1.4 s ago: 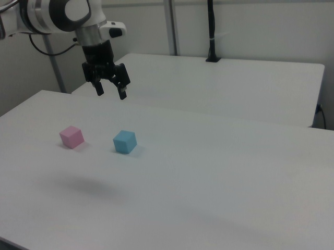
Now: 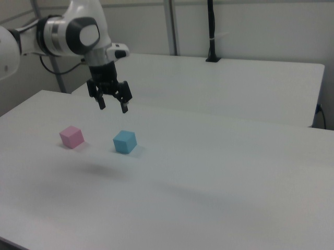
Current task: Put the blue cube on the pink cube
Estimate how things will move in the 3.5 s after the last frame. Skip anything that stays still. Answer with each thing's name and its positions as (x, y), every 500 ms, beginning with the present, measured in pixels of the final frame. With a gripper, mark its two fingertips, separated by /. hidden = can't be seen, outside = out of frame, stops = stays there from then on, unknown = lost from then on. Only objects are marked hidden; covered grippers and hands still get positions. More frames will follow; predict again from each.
blue cube: (125, 142) (125, 142) (124, 142) (114, 135) (90, 130) (64, 126) stops
gripper: (126, 112)/(105, 110) (128, 132)/(109, 130) (135, 138)/(117, 137) (129, 140)/(118, 139) (86, 119)/(76, 118) (72, 126)/(60, 124) (77, 120)/(60, 118) (105, 101)/(89, 99)

